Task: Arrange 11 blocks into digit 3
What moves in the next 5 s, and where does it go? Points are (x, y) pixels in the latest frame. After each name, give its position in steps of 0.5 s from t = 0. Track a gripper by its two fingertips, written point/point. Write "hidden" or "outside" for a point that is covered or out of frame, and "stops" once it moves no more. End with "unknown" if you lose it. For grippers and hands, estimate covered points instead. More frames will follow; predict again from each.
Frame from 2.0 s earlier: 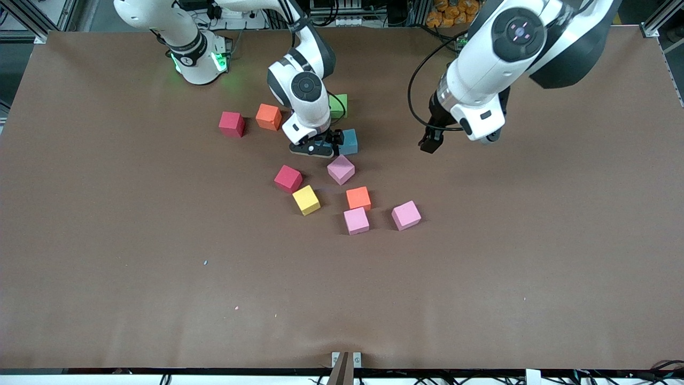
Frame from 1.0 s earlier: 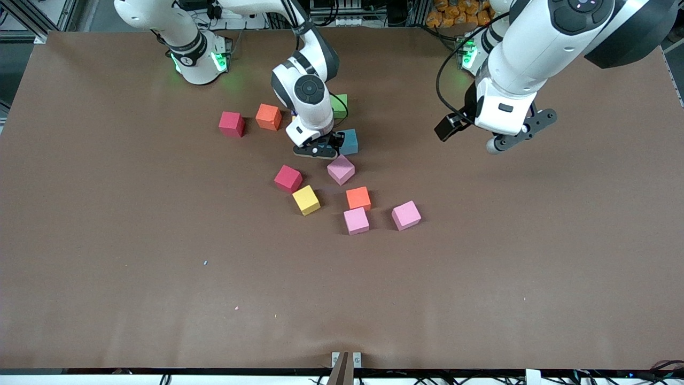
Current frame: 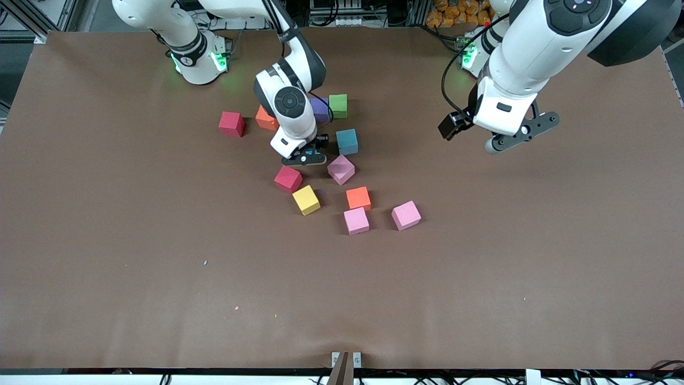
robot's left gripper: (447, 137)/(483, 121) (447, 137)/(483, 121) (447, 137)/(483, 121) (448, 137)/(483, 121) (449, 137)/(484, 121) (449, 138)/(484, 121) (449, 138)/(484, 121) (449, 138)/(485, 121) (449, 137)/(485, 121) (446, 136)/(482, 120) (413, 144)/(448, 133)
robot's right gripper: (301, 150)/(316, 149) (296, 148)/(310, 147) (296, 148)/(310, 147) (296, 148)/(310, 147) (296, 148)/(310, 147) (295, 147)/(309, 146) (293, 147)/(308, 145) (286, 145)/(312, 143) (282, 150)/(309, 149) (274, 161)/(302, 164) (266, 177)/(292, 184)

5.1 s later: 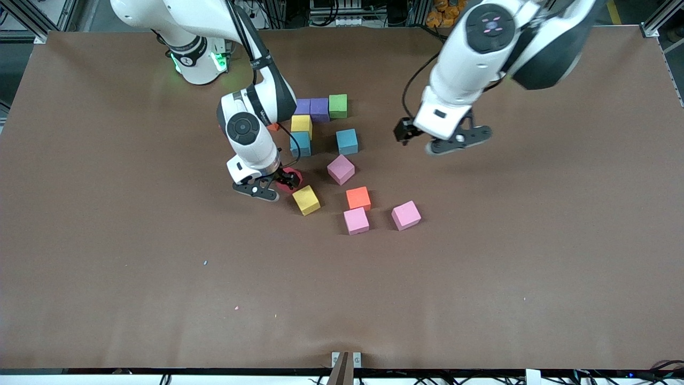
red block: (289, 179) (289, 179) (289, 179) (288, 179) (288, 176) (293, 172) (299, 166) (299, 165) (299, 162) stops
robot's left gripper: (404, 143)/(438, 133) (356, 138)/(386, 137) (342, 129)/(369, 134) (346, 135)/(372, 137) (331, 139)/(356, 135) (328, 147)/(353, 143) (329, 150)/(354, 146) (330, 151)/(355, 147) (330, 150)/(355, 145) (333, 150)/(350, 147) (333, 150)/(350, 147)
robot's right gripper: (265, 179)/(291, 186) (269, 178)/(295, 186) (271, 178)/(296, 186) (279, 180)/(295, 184) (281, 175)/(297, 175) (285, 174)/(301, 172) (294, 172)/(310, 170) (292, 170)/(308, 168) (293, 169)/(309, 167) stops

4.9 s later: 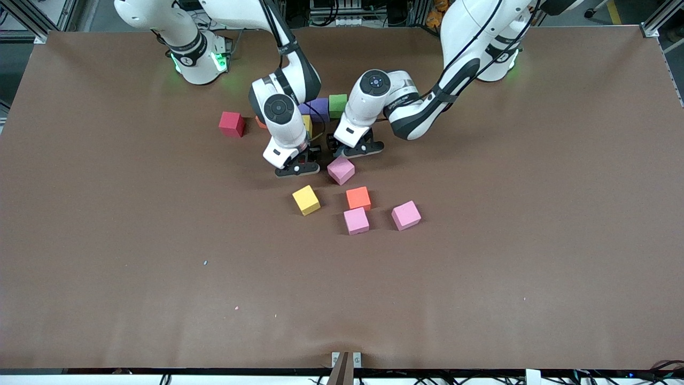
yellow block: (307, 200) (307, 200) (307, 200) (307, 200) (307, 200) (307, 200) (307, 200) (307, 200) (307, 199) (304, 200) (289, 204)
teal block: (344, 145) (345, 147) (349, 149) (352, 149) (358, 149) (367, 150) (374, 154) (372, 153) (365, 144) (365, 143) (358, 145)
robot's left gripper: (333, 150)/(350, 147) (335, 153)/(349, 150) (338, 158)/(352, 154) (342, 157)/(356, 153) (353, 155)/(367, 150) (363, 158)/(377, 151) (371, 164)/(382, 153) (370, 163)/(382, 153) (362, 153)/(371, 141) stops
robot's right gripper: (294, 165)/(311, 163) (294, 165)/(310, 162) (293, 164)/(310, 162) (285, 166)/(311, 163) (285, 171)/(312, 169) (280, 187)/(309, 183) (287, 197)/(316, 189) (292, 198)/(319, 189) (293, 204)/(319, 195) (298, 205)/(315, 199) (281, 211)/(297, 208)

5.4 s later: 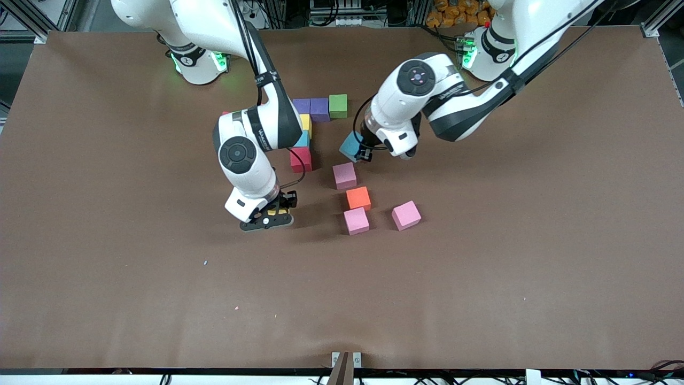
yellow block: (278, 207) (261, 212) (259, 209) (257, 206) (256, 204) (249, 205) (227, 212) (209, 219) stops
teal block: (354, 147) (332, 145) (328, 146) (328, 149) (328, 150) (325, 152) (318, 149) (312, 142) (315, 139) stops
robot's left gripper: (358, 157)/(361, 141) (336, 154)/(336, 138) (333, 158)/(330, 143) (331, 155)/(331, 141) (333, 158)/(333, 144) (329, 162)/(330, 148) (315, 155)/(320, 142) (307, 150)/(318, 139) (306, 145)/(320, 139) (304, 139)/(320, 138) (302, 136)/(318, 141)
robot's right gripper: (269, 213)/(286, 210) (253, 214)/(270, 213) (247, 208)/(264, 207) (250, 206)/(267, 204) (248, 204)/(265, 202) (242, 206)/(259, 204) (214, 214)/(231, 211) (201, 221)/(218, 218) (210, 222)/(227, 218) (208, 222)/(225, 218) (204, 224)/(220, 221)

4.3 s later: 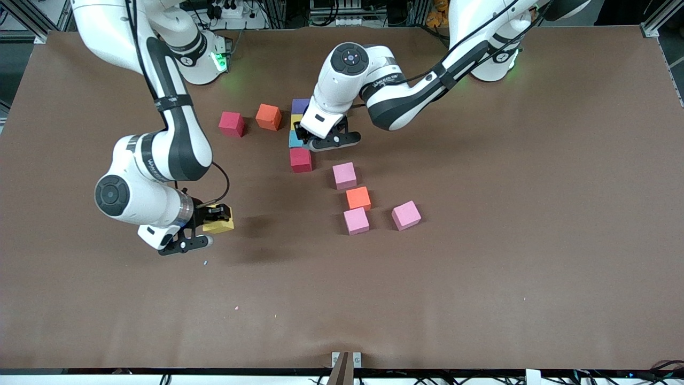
yellow block: (218, 219) (214, 220) (206, 224) (199, 229) (194, 230) (165, 227) (143, 225) (136, 224) (129, 223) stops
teal block: (315, 138) (315, 137) (313, 126) (315, 123) (316, 125) (320, 112) (322, 107) (330, 123) (328, 136) (322, 142) (318, 140)
robot's left gripper: (304, 141)/(320, 138) (304, 138)/(321, 141) (296, 124)/(311, 133) (304, 114)/(312, 128) (308, 112)/(309, 128) (311, 100)/(314, 115) (312, 96)/(320, 110) (322, 115)/(330, 128) (319, 127)/(326, 141) (313, 134)/(319, 147) (310, 131)/(316, 145)
robot's right gripper: (211, 222)/(227, 218) (208, 223)/(224, 219) (199, 226)/(215, 223) (192, 232)/(208, 230) (188, 232)/(204, 230) (158, 228)/(174, 228) (136, 226)/(151, 227) (130, 224)/(144, 226) (121, 223)/(135, 226) (116, 221)/(130, 224) (116, 220)/(130, 223)

